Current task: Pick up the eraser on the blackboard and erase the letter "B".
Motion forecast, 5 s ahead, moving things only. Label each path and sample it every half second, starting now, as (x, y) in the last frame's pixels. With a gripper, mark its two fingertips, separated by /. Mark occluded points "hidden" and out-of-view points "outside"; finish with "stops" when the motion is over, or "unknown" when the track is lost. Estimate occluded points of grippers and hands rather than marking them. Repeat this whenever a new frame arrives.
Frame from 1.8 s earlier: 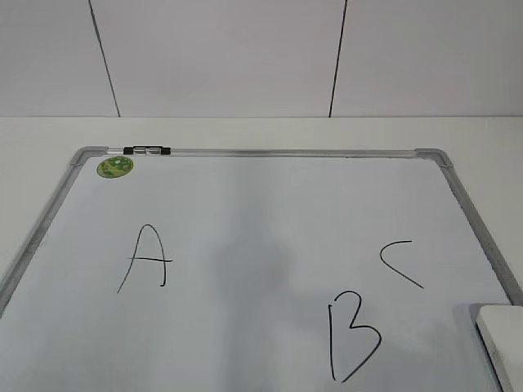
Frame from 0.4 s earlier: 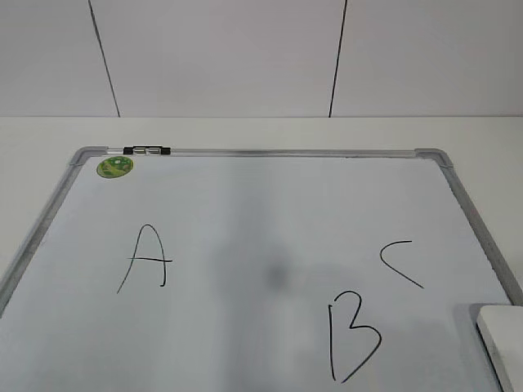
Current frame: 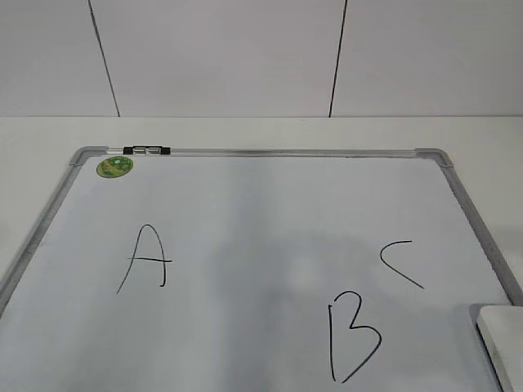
robot's left gripper: outside outside outside (4, 201)/(23, 202) (22, 213)/(40, 213) (28, 203)/(46, 203) (32, 224)/(49, 224) (39, 224)/(43, 224) stops
robot's right gripper: outside outside outside outside outside outside outside outside outside outside (510, 365)/outside

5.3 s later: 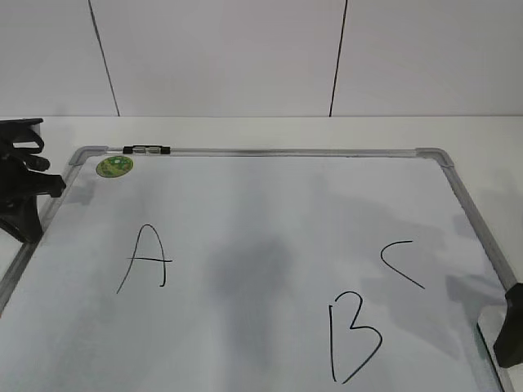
white board eraser: (521, 358) (521, 357) (519, 352) (512, 347) (451, 343) (420, 335) (381, 346) (340, 360) (339, 356) (380, 324) (361, 334)
robot's right gripper: (502, 360)/outside (495, 372)/outside (496, 351)/outside (484, 356)/outside (416, 328)/(464, 321) (392, 332)/(437, 322) (363, 336)/(406, 326) (276, 377)/(321, 357) (303, 352)/(347, 337) (357, 315)/(400, 305) (287, 378)/(332, 354)

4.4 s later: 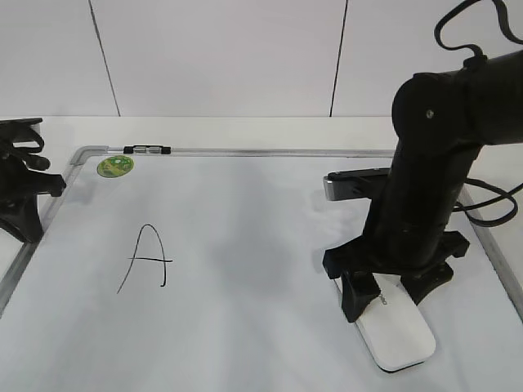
white board eraser: (385, 321) (366, 331) (347, 341) (367, 319) (411, 280) (455, 241) (481, 223) (480, 236) (478, 242) (476, 244) (475, 246)
robot's right gripper: (358, 313)/(401, 304) (312, 354)/(356, 336) (289, 372)/(333, 348) (342, 310)/(384, 300) (330, 270)/(371, 262) (404, 214)/(445, 218) (453, 212)/(495, 219) (454, 233)/(494, 237) (454, 233)/(494, 237) (449, 240)/(494, 245) (442, 199)/(491, 205)

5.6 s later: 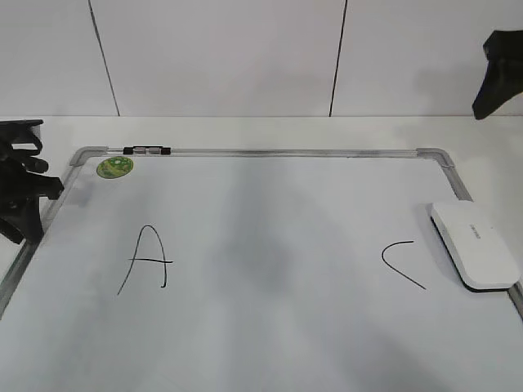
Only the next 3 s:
robot's left gripper: (38, 225)/(50, 225) (11, 200)/(38, 200) outside outside outside stops
robot's right gripper: (482, 115)/outside (515, 68)/outside outside outside stops

